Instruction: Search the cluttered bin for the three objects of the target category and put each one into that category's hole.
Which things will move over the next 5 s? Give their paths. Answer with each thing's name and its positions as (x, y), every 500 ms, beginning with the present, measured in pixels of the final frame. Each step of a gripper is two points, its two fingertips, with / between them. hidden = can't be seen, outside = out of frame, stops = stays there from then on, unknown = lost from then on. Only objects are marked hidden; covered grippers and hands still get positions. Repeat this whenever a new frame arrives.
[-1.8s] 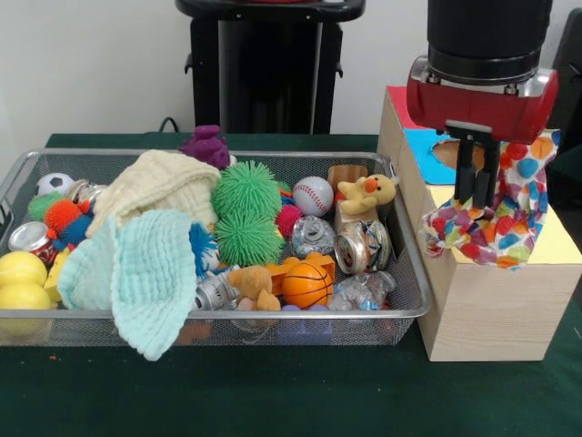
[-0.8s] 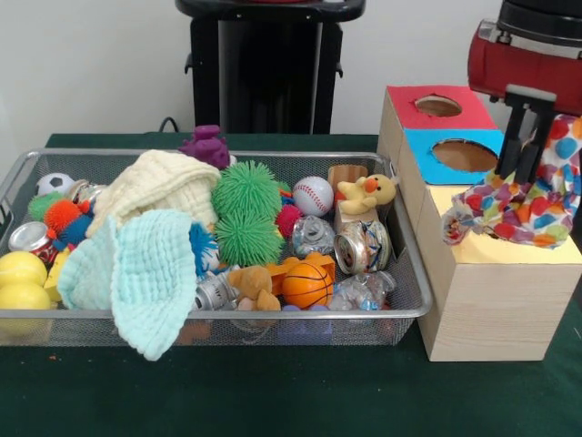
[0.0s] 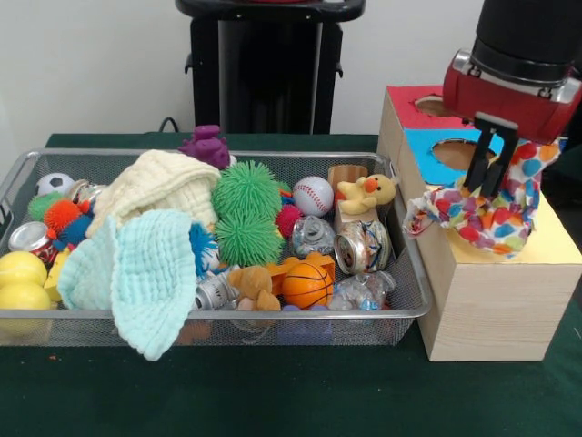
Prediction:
polka-dot crumpled paper: (491, 205) (483, 206) (499, 197) (514, 188) (495, 223) (493, 227) (491, 227) (488, 227) (485, 225) (474, 223) (463, 223)
gripper: (478, 191)/(478, 191) (471, 200)/(471, 200) (492, 186)/(492, 186) (510, 183)/(510, 183) (497, 220)/(497, 220) (492, 238)/(492, 238) (489, 238)/(489, 238) (488, 238)/(488, 238) (489, 238)/(489, 238) (474, 229)/(474, 229) (454, 211)/(454, 211)

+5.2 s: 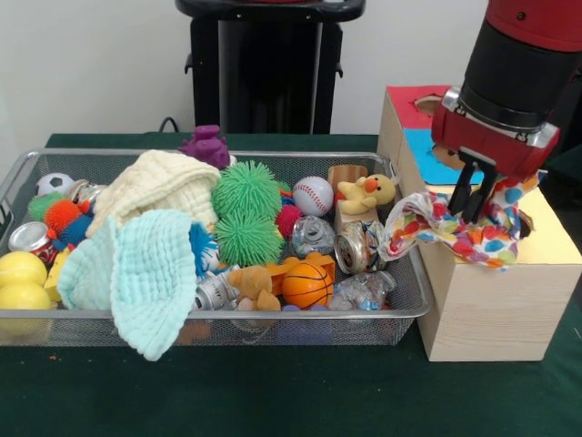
polka-dot crumpled paper: (461, 224) (462, 229) (472, 225) (502, 210) (504, 210) (486, 222) (486, 224) (485, 224) (481, 222) stops
gripper: (455, 216)/(455, 216) (464, 233)/(464, 233) (473, 231)/(473, 231) (507, 220)/(507, 220) (510, 223)/(510, 223) (477, 266)/(477, 266) (474, 270)/(474, 270) (472, 268)/(472, 268) (463, 266)/(463, 266) (466, 258)/(466, 258) (476, 239)/(476, 239)

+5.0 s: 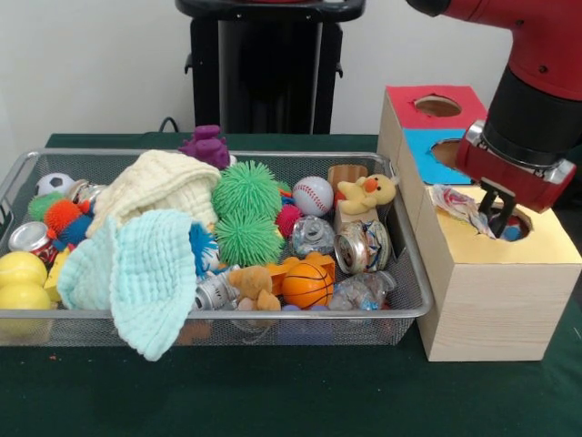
gripper: (476, 239)/(476, 239) (486, 228)/(486, 228) (497, 216)/(497, 216) (500, 197)/(500, 197) (496, 193)/(496, 193) (493, 192)/(493, 192) (487, 192)/(487, 192) (481, 191)/(481, 191) (470, 187)/(470, 187) (472, 187)/(472, 187) (481, 188)/(481, 188)

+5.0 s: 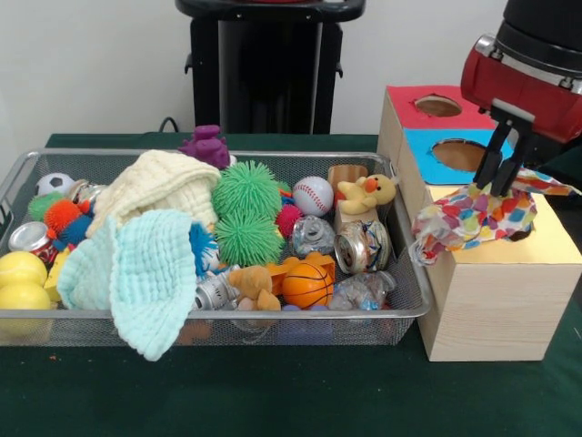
polka-dot crumpled paper: (481, 216) (483, 215) (483, 213) (496, 225) (517, 236) stops
gripper: (481, 188)/(481, 188) (496, 191)/(496, 191) (510, 197)/(496, 190) (529, 206)/(487, 187) (526, 205)/(490, 188) (508, 197)/(508, 197) (522, 196)/(522, 196) (558, 205)/(558, 205) (554, 226)/(554, 226) (545, 242)/(545, 242) (534, 246)/(534, 246)

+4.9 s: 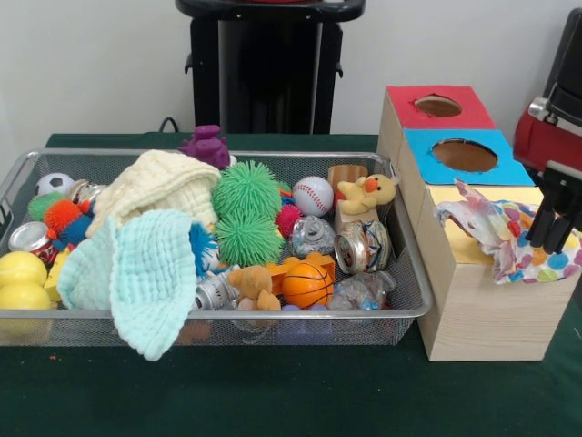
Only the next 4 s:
polka-dot crumpled paper: (517, 236) (514, 235) (506, 232) (505, 218) (500, 202) (499, 221) (497, 238) (498, 231) (502, 224)
gripper: (536, 246)/(536, 246) (520, 247)/(520, 247) (507, 250)/(507, 250) (506, 240)/(506, 240) (498, 221)/(498, 221) (496, 258)/(496, 258) (490, 276)/(490, 276) (485, 273)/(485, 273) (488, 242)/(488, 242)

